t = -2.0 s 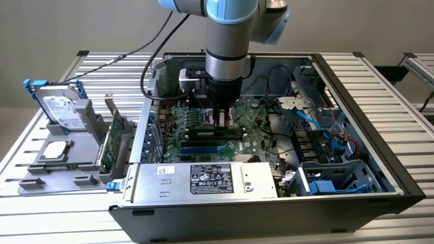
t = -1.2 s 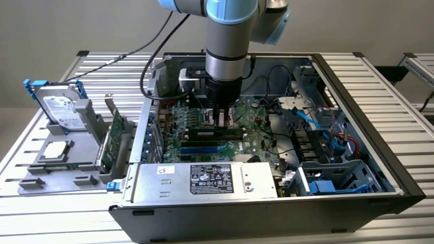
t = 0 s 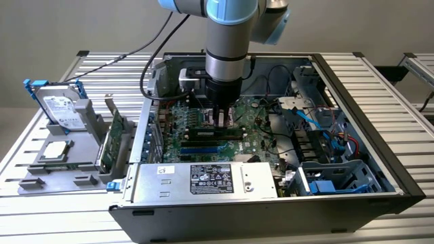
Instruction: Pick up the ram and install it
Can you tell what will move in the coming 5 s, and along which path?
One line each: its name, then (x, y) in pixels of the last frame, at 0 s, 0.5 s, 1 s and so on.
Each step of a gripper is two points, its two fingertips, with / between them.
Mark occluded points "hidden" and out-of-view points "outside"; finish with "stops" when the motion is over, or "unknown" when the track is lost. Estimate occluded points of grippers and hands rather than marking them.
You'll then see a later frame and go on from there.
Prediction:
gripper: (218, 133)/(218, 134) (218, 133)/(218, 134) (218, 133)/(218, 134) (218, 133)/(218, 135) (218, 134)/(218, 135) (218, 133)/(218, 135) (218, 129)/(218, 139) (218, 125)/(218, 138) stops

